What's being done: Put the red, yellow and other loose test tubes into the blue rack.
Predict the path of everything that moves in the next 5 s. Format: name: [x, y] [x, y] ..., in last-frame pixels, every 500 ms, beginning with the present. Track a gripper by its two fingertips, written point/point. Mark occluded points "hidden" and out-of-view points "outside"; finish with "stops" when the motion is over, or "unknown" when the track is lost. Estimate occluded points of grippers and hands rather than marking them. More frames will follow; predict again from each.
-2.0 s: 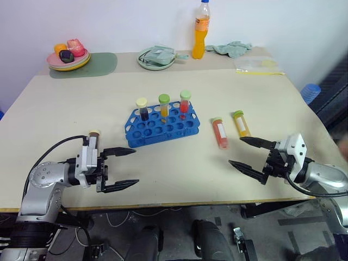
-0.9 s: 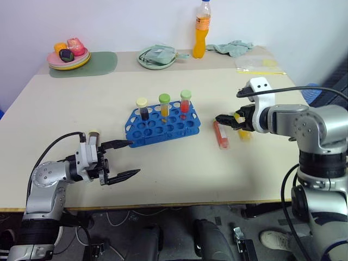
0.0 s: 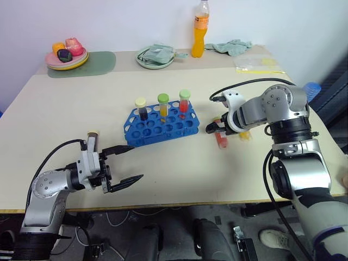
red test tube with pale green cap: [220, 133] [220, 133] [217, 121] [198, 95] [187, 102] [184, 106] [185, 109] [186, 113] [188, 118] stops
left gripper: [135, 147]/[144, 175] [137, 147]/[147, 175] [136, 146]/[147, 175] [133, 139]/[143, 166] [131, 136]/[140, 164] [128, 137]/[137, 165] [127, 136]/[137, 164] [127, 135]/[137, 163] [127, 134]/[138, 162] [134, 133]/[144, 160] [138, 136]/[148, 163]
right gripper: [206, 130]/[222, 121] [210, 135]/[220, 128] [213, 124]/[216, 120] [190, 100]/[203, 97] [180, 106]/[192, 103] [177, 110]/[189, 107] [177, 111]/[191, 107] [176, 114]/[194, 107] [184, 115]/[204, 106] [221, 103]/[241, 94] [236, 123]/[253, 113]

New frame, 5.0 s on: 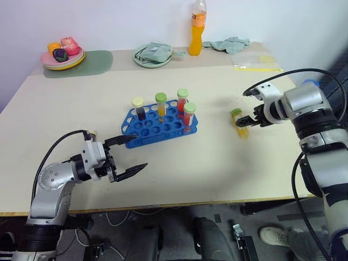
yellow test tube with green cap: [239, 124] [239, 124] [234, 107] [220, 65] [165, 102] [163, 109] [160, 114] [160, 115] [166, 122] stops
left gripper: [138, 136]/[148, 163] [138, 140]/[150, 166] [138, 140]/[150, 166] [135, 134]/[146, 160] [130, 135]/[139, 160] [128, 136]/[138, 161] [127, 136]/[138, 162] [127, 136]/[139, 161] [124, 137]/[136, 161] [98, 136]/[115, 151] [76, 133]/[97, 140]
right gripper: [236, 123]/[253, 113] [234, 131]/[243, 121] [232, 116]/[238, 112] [206, 82]/[222, 80] [158, 113]/[171, 107] [157, 118]/[168, 113] [156, 122]/[166, 117] [156, 125]/[167, 117] [168, 140]/[183, 121] [187, 151]/[197, 124] [178, 151]/[185, 119]

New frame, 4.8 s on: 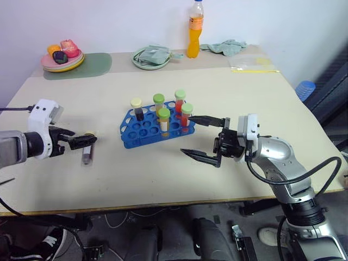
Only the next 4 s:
dark test tube with cream cap: [90, 148] [90, 148] [86, 146] [89, 127] [115, 101] [141, 115] [143, 121] [145, 125] [146, 126]
left gripper: [76, 133]/[97, 139] [77, 133]/[96, 143] [79, 136]/[92, 146] [88, 127]/[96, 131] [113, 103]/[124, 108] [137, 116]/[145, 122] [138, 120]/[151, 126] [121, 125]/[138, 138] [112, 134]/[125, 156]
right gripper: [180, 150]/[187, 118] [176, 154]/[183, 122] [174, 156]/[181, 124] [177, 154]/[184, 124] [181, 149]/[190, 120] [184, 144]/[194, 116] [185, 140]/[196, 112] [191, 139]/[202, 112] [208, 145]/[219, 120]

